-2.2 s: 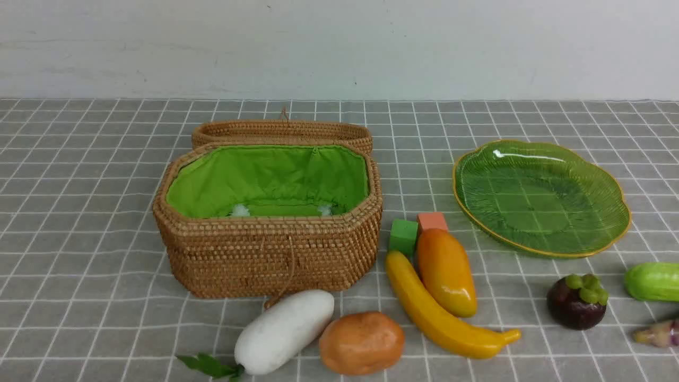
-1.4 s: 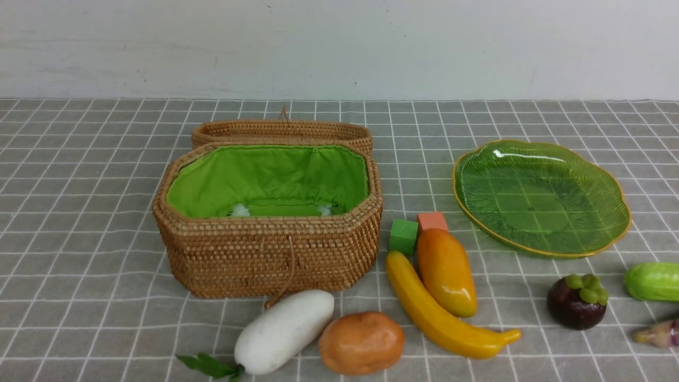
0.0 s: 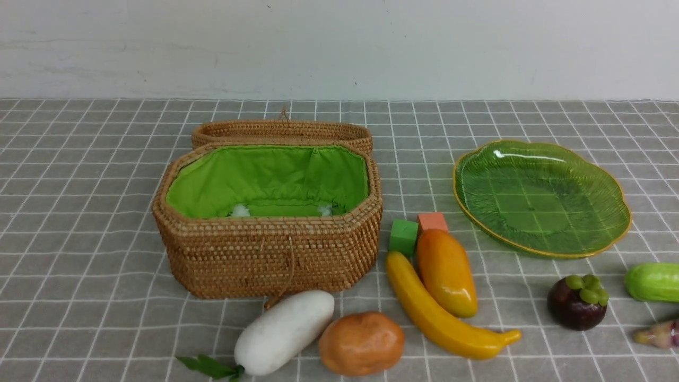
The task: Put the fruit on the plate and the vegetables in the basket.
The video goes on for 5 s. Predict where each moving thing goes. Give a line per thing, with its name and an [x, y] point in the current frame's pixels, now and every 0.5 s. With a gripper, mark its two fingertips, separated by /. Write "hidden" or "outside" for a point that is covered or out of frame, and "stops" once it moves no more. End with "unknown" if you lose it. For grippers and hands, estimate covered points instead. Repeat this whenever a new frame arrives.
white radish: [283, 332] [283, 332] [283, 332] [284, 319] [262, 283] [251, 204] [265, 157] [277, 207] [286, 208] hidden hidden
brown potato: [362, 343] [362, 343] [362, 343] [362, 343] [362, 343] [362, 343] [362, 343] [362, 343] [361, 341] [358, 327] [353, 303]
robot's left gripper: outside [36, 256]/[67, 256] [181, 281]/[229, 301] [244, 326]/[275, 348] [209, 326]/[238, 351] [170, 139]/[203, 167] [218, 152]/[242, 178] [250, 144]/[289, 189] [381, 308]/[407, 364] [378, 329]/[399, 378] [371, 276]/[394, 327]

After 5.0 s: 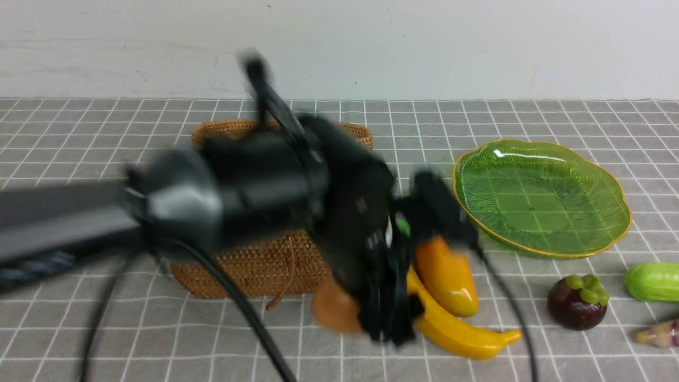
brown potato: [353, 303] [319, 268] [284, 233] hidden hidden hidden hidden hidden hidden hidden hidden
robot's left gripper: [371, 276]/[394, 327] [247, 105]/[288, 133] [245, 137]/[291, 167] [76, 97]/[97, 110] outside outside outside outside outside outside outside

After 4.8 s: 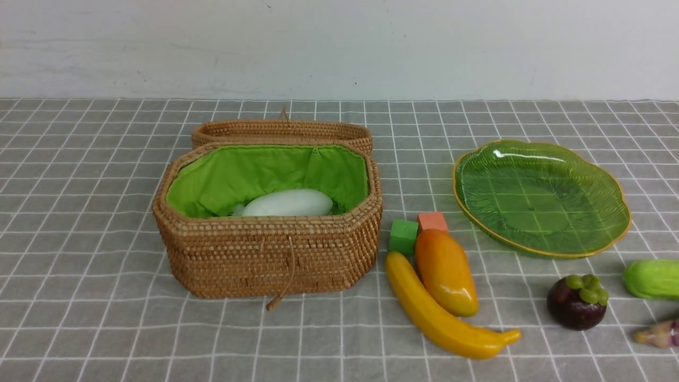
purple mangosteen: [577, 302] [577, 302] [577, 302] [577, 302] [577, 302] [585, 266] [574, 206] [553, 207] stops
robot's right gripper: outside outside outside outside [567, 278]/[624, 278] [549, 307]/[596, 315] [567, 157]/[613, 166] [527, 212]/[572, 222] [600, 181]/[659, 179] [672, 294]/outside [659, 303]/[665, 273]

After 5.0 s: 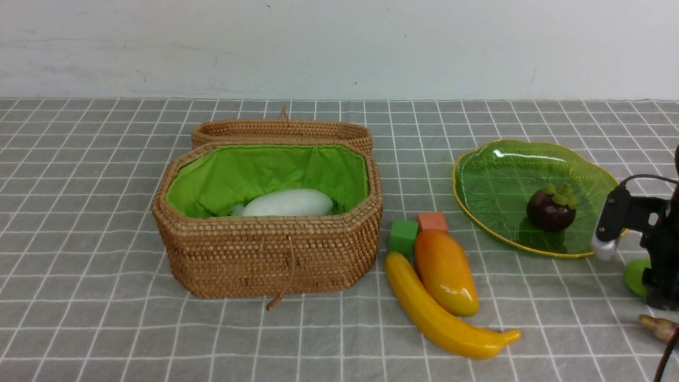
green cucumber: [664, 280] [515, 98] [307, 134] [248, 178] [244, 185] stops
purple eggplant: [669, 331] [672, 305] [673, 294] [673, 293] [673, 293] [617, 242] [523, 158] [430, 74] [365, 75] [319, 132] [273, 189]
robot's right gripper: [659, 303]/[665, 273] [546, 89]/[571, 68] [237, 143]/[261, 117] [229, 195]/[260, 159] [607, 167]/[640, 133] outside outside [520, 19]/[539, 19] [237, 128]/[260, 110] [268, 160]/[298, 131] [450, 195]/[488, 182]

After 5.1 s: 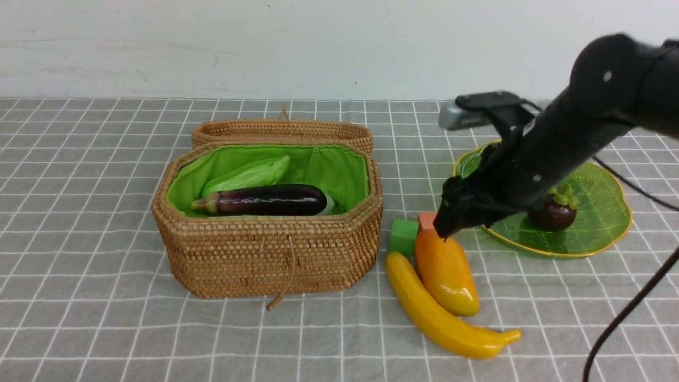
orange mango: [447, 272] [449, 260] [452, 228] [496, 184] [508, 190] [499, 189] [495, 191] [498, 190] [492, 179] stops
yellow banana: [440, 317] [440, 317] [440, 317] [440, 317] [440, 317] [442, 314] [470, 275] [551, 181] [541, 222] [539, 230] [540, 230]
robot's right gripper: [439, 231]/[478, 221] [421, 269]/[461, 269] [425, 224]/[464, 221] [485, 154]/[523, 155] [501, 156]/[547, 151] [435, 295]/[467, 265] [454, 296]/[466, 277] [538, 203]/[552, 185] [546, 205]/[580, 170] outside outside

